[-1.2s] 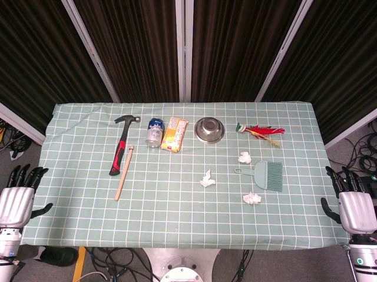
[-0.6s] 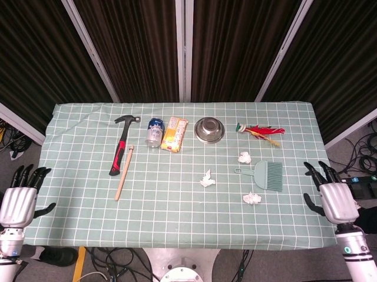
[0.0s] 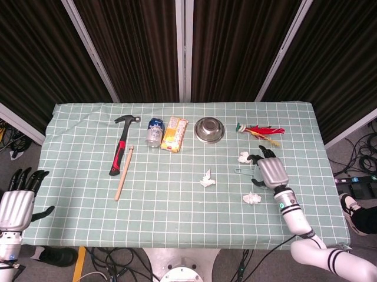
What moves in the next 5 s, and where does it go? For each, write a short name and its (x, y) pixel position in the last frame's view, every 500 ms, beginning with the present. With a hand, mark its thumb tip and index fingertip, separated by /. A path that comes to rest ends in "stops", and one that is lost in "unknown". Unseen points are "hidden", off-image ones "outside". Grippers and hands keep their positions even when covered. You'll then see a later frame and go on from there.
small green hand broom: (265, 175) (265, 175) (264, 176) (264, 177) (267, 163) (246, 158) (217, 163) (212, 167) (241, 179) (254, 190) (234, 186)
crumpled white paper ball: (244, 157) (244, 157) (244, 157) (244, 157) (244, 157) (244, 157) hidden (201, 172) stops
crumpled white paper ball: (252, 199) (252, 199) (252, 199) (252, 199) (252, 199) (252, 199) (252, 199) (252, 199) (252, 199) (250, 198) (233, 193)
right robot hand: (253, 180)/(248, 158) (246, 177)/(242, 162) (244, 178)/(241, 166) (244, 177)/(241, 167) (249, 162)/(247, 153) (231, 154)/(229, 145) (205, 160)/(201, 151) (201, 165)/(197, 155) (231, 177)/(229, 167) (244, 186)/(243, 177) (223, 182)/(222, 173)

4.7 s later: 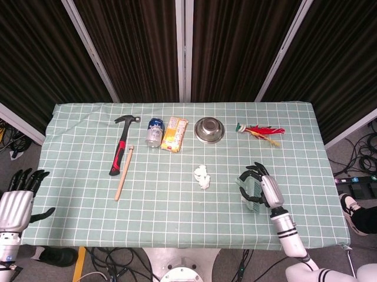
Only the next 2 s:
small green hand broom: (251, 192) (222, 181) (206, 175) (241, 170) (256, 170)
crumpled white paper ball: (249, 198) (222, 190) (206, 185) stops
right robot hand: (241, 188)/(240, 179) (211, 178)/(210, 169) (195, 172)/(192, 162) (228, 170)/(224, 160) (244, 173)/(235, 159)

